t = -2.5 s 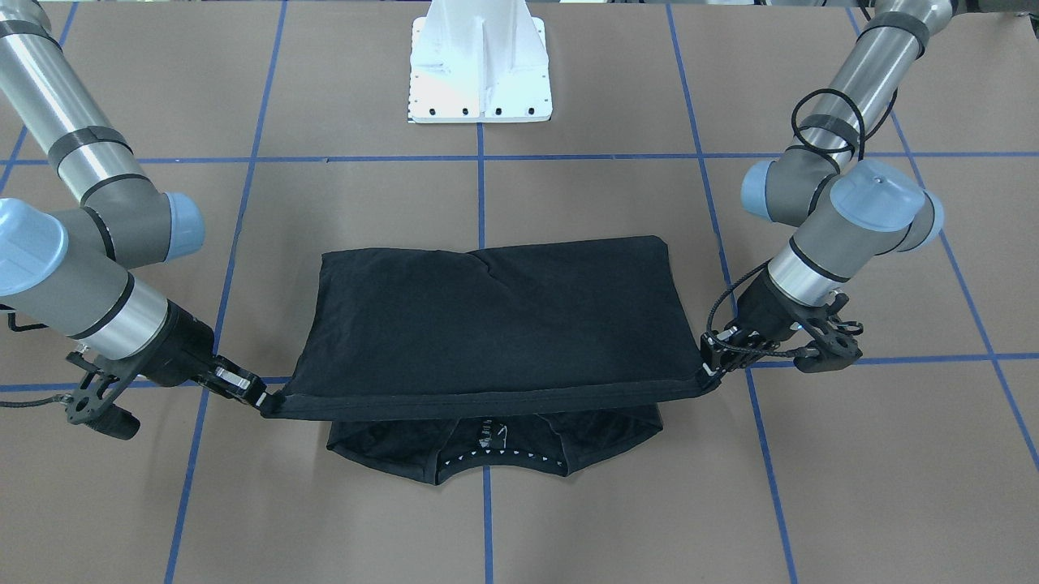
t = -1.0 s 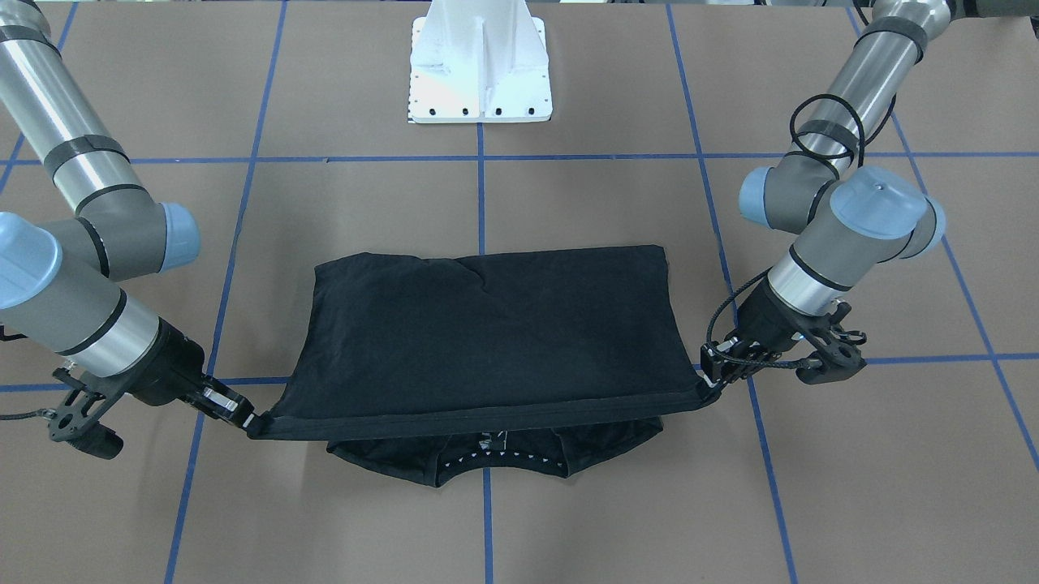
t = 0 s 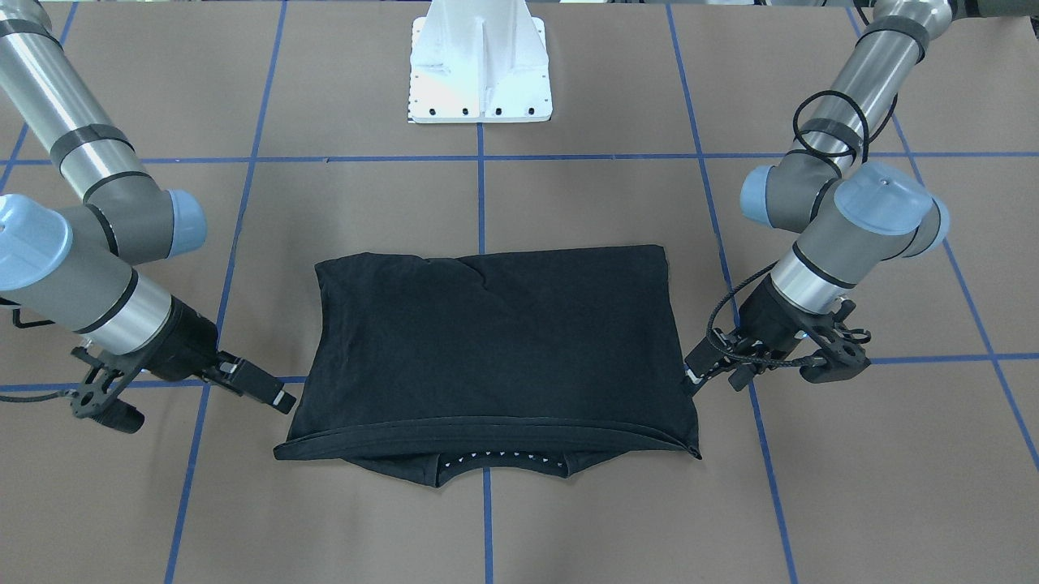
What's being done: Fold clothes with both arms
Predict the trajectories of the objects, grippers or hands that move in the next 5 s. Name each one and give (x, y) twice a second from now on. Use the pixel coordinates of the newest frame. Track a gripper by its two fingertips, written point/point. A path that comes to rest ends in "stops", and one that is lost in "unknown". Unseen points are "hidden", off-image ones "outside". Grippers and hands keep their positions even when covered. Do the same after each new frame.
black T-shirt: (494, 359) (494, 359) (494, 359) (494, 359) (494, 359) (492, 358) (490, 356) (489, 355) (470, 292) (451, 227) (451, 224)
robot's left gripper: (730, 387)/(686, 392) (723, 373)/(677, 373) (721, 361)/(674, 360) (723, 361)/(676, 359) (725, 360)/(678, 359) (726, 361)/(680, 360) (727, 360)/(680, 359) (732, 358)/(685, 356) (736, 356)/(690, 355) (740, 354)/(694, 354) (731, 345)/(686, 344)
robot's right gripper: (290, 408)/(248, 392) (303, 320)/(262, 312) (334, 264)/(293, 260) (350, 256)/(310, 253) (344, 265)/(305, 261) (353, 265)/(314, 262) (348, 269)/(325, 267) (325, 250)/(324, 250) (344, 159)/(343, 159) (376, 47)/(375, 47) (387, 52)/(369, 56)

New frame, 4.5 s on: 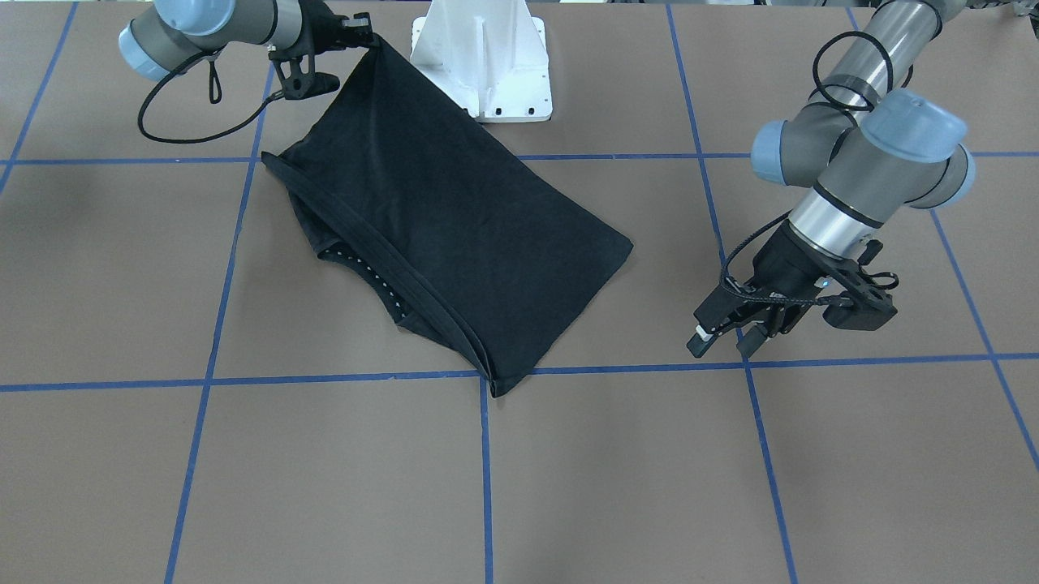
black T-shirt: (450, 222) (451, 224) (453, 226) (455, 227) (455, 227) (455, 227) (457, 229) (475, 242) (491, 256) (500, 287) (509, 318)
robot's left gripper: (740, 354)/(694, 354) (730, 343)/(684, 341) (691, 283)/(649, 277) (648, 230)/(610, 227) (634, 227)/(598, 229) (634, 236)/(599, 240) (621, 235)/(591, 237) (606, 239)/(605, 239) (648, 287)/(647, 287) (638, 367)/(637, 367) (626, 438)/(625, 438)
robot's right gripper: (377, 43)/(376, 44) (387, 55)/(367, 61) (371, 112)/(331, 120) (351, 158)/(313, 164) (348, 164)/(309, 170) (347, 164)/(309, 171) (346, 167)/(308, 173) (344, 170)/(306, 175) (341, 174)/(303, 179) (339, 179)/(301, 183) (337, 183)/(299, 187)

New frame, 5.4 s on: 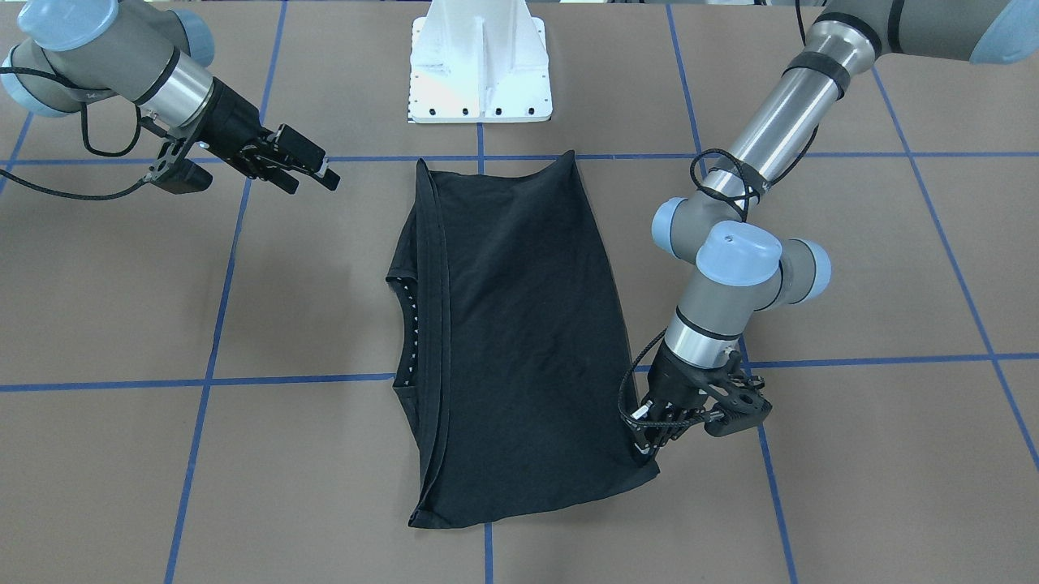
robot's left gripper: (641, 462)/(640, 462) (667, 472)/(649, 477) (733, 470)/(681, 479) (765, 420)/(713, 418) (773, 404)/(722, 400) (773, 403)/(722, 400) (772, 403)/(721, 399) (771, 403)/(720, 399) stops
robot's right gripper: (337, 186)/(299, 190) (340, 189)/(302, 193) (371, 200)/(324, 210) (417, 197)/(363, 212) (441, 194)/(389, 210) (443, 189)/(393, 204) (443, 187)/(394, 201) (439, 189)/(390, 202) (436, 191)/(387, 204) (424, 199)/(375, 212) (400, 213)/(350, 226)

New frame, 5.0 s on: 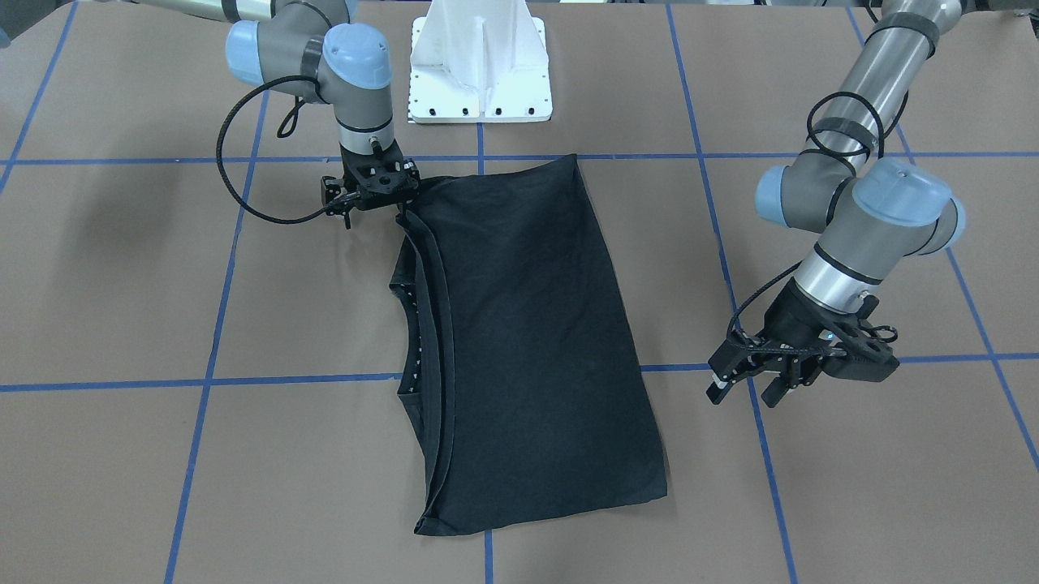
robot's right gripper: (402, 213)/(352, 225) (390, 220)/(338, 234) (414, 216)/(361, 232) (434, 219)/(383, 235) (434, 224)/(383, 239) (428, 229)/(377, 243) (407, 244)/(355, 258) (386, 250)/(332, 265) (401, 251)/(345, 267) (448, 267)/(393, 285) (446, 278)/(392, 294)

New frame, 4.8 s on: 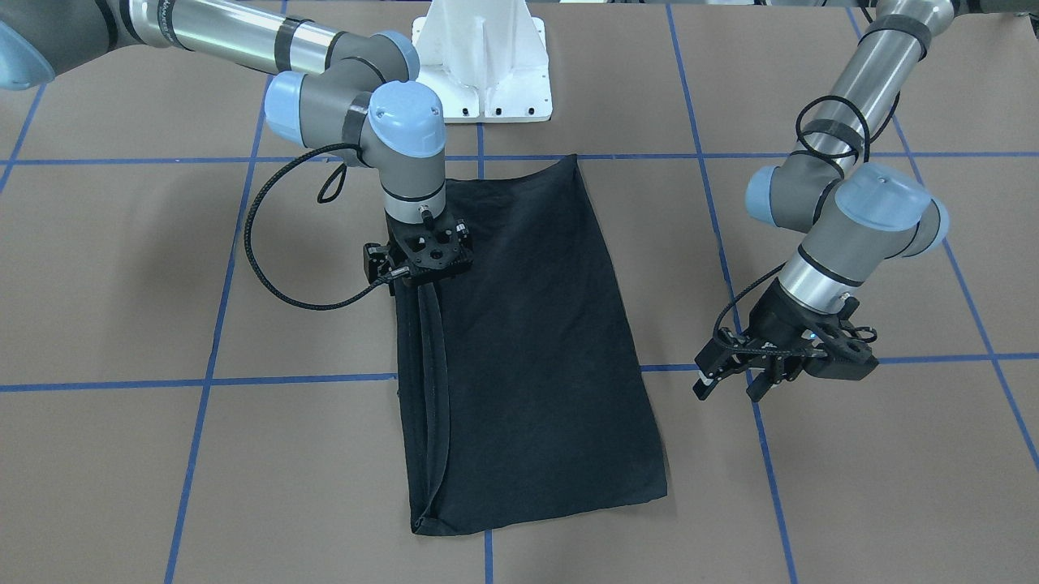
robot's right gripper: (449, 275)/(395, 291) (440, 282)/(386, 296) (432, 283)/(378, 297) (414, 289)/(360, 302) (380, 298)/(324, 311) (374, 297)/(315, 310) (401, 315)/(340, 329) (432, 364)/(371, 379) (426, 376)/(366, 391) (409, 385)/(348, 400) (361, 402)/(299, 419)

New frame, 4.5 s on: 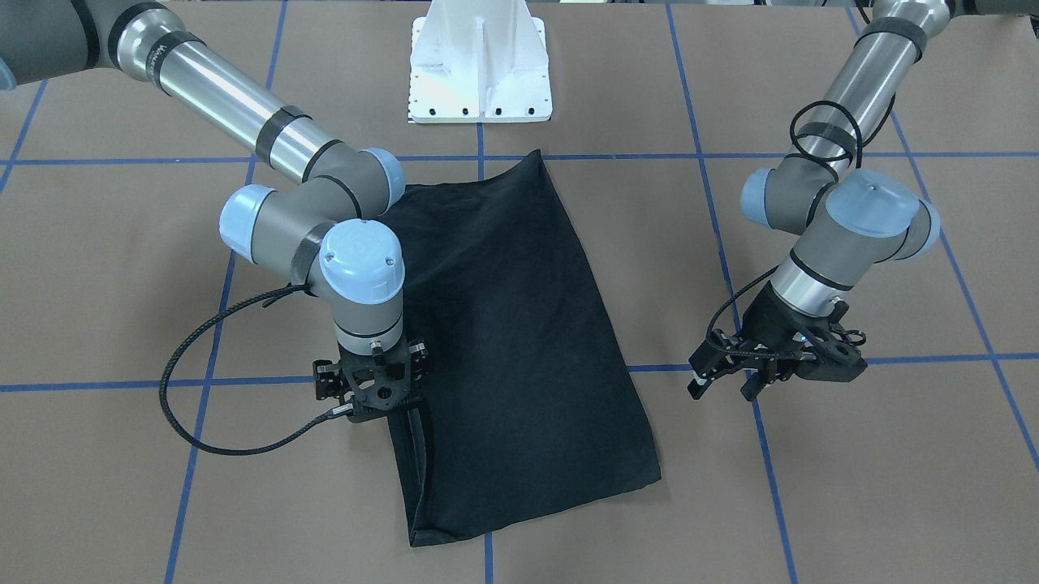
robot's left gripper: (742, 397)/(693, 395) (734, 399)/(684, 395) (730, 398)/(679, 392) (709, 368)/(657, 353) (670, 288)/(628, 274) (592, 218)/(557, 212) (565, 181)/(532, 181) (553, 168)/(524, 169) (544, 161)/(519, 162) (537, 158)/(513, 159) (534, 155)/(510, 156)
robot's right gripper: (406, 386)/(346, 401) (358, 403)/(296, 420) (366, 403)/(301, 424) (391, 392)/(325, 415) (368, 328)/(305, 347) (344, 260)/(285, 277) (341, 245)/(282, 262) stops

